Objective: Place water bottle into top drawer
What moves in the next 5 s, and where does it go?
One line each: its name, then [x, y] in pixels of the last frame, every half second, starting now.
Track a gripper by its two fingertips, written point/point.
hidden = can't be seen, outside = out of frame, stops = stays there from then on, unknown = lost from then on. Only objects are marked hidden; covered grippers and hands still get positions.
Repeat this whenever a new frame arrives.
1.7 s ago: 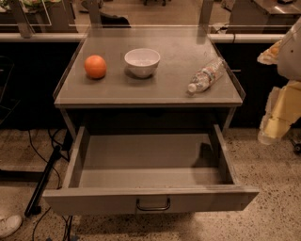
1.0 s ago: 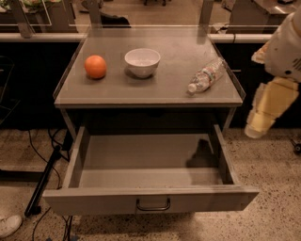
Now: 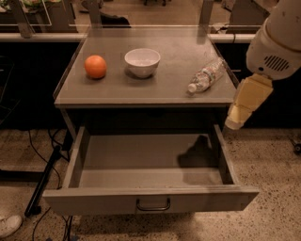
robot gripper: [232, 126]/[249, 59] [230, 116]/[254, 58] [228, 110]/[257, 58] [225, 108]/[259, 59] [216, 103]/[270, 63] [213, 98]/[273, 65] [203, 92]/[267, 68] [193, 84]/[260, 70] [187, 78]/[254, 69] [181, 74]/[247, 68] [178, 72]/[242, 69]

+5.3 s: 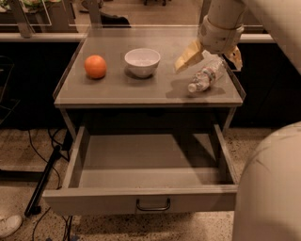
clear plastic water bottle: [207, 75] [207, 75] [207, 75] [207, 75] [207, 75] [208, 76] [208, 77] [202, 77] [199, 77] stops
robot gripper: [176, 71]/[239, 70] [173, 68]/[234, 67] [170, 66]/[228, 64] [168, 64]/[224, 63] [168, 65]/[223, 64] [170, 69]/[223, 66] [171, 74]/[222, 69] [171, 76]/[219, 74] [173, 76]/[216, 76] [175, 76]/[213, 75] [177, 75]/[207, 73]

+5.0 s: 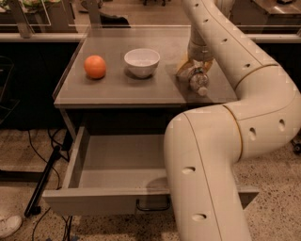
clear plastic water bottle: [198, 77] [198, 76] [199, 74] [204, 74] [206, 74] [207, 68] [211, 63] [213, 62] [221, 59] [230, 57] [238, 57]
robot gripper: [177, 75]/[207, 73] [179, 75]/[206, 73] [186, 75]/[207, 72] [189, 75]/[212, 71] [190, 74]/[214, 71] [191, 68]/[215, 64] [194, 64]/[218, 60] [196, 62]/[221, 59] [203, 59]/[228, 55] [210, 56]/[236, 53] [218, 56]/[244, 53]

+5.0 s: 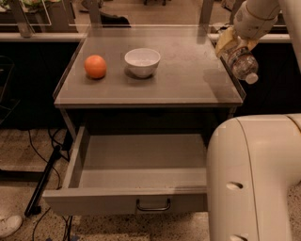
clear plastic water bottle: [238, 57] [242, 57] [247, 57] [253, 57] [256, 59] [257, 62] [252, 65] [242, 71] [236, 78] [225, 86] [212, 97]
robot gripper: [218, 56]/[244, 53] [221, 56]/[248, 53] [226, 56]/[253, 53] [231, 56]/[259, 53] [234, 58]/[262, 54] [234, 60]/[263, 55] [227, 63]/[256, 57] [217, 68]/[246, 62] [210, 76]/[239, 69] [199, 84]/[227, 77] [185, 95]/[212, 88]

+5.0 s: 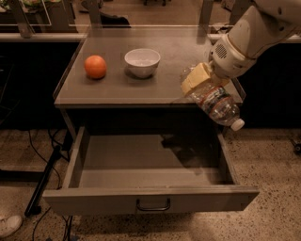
clear plastic water bottle: [212, 97] [203, 103] [195, 110] [186, 120] [184, 125] [181, 135] [177, 140] [175, 140] [172, 145] [170, 147] [170, 147]
robot gripper: [185, 95]/[212, 88] [177, 102]/[204, 94] [171, 109]/[197, 102] [164, 118]/[189, 111] [162, 122]/[187, 117] [160, 130]/[185, 126] [157, 136]/[182, 132] [157, 136]/[181, 134] [154, 139]/[179, 139] [153, 141]/[178, 142] [154, 141]/[178, 142]

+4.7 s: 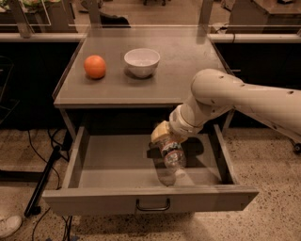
clear plastic water bottle: [170, 148] [171, 146] [170, 148] [169, 152] [168, 153] [170, 152] [170, 153] [169, 156] [170, 158] [170, 160] [171, 161]
robot gripper: [153, 142]/[177, 143] [155, 141]/[178, 142] [155, 142]/[178, 144] [154, 145]/[178, 148] [153, 146]/[178, 149] [156, 145]/[180, 149] [157, 147]/[180, 151] [156, 149]/[179, 153] [158, 151]/[180, 156] [158, 153]/[181, 158] [159, 153]/[181, 159]

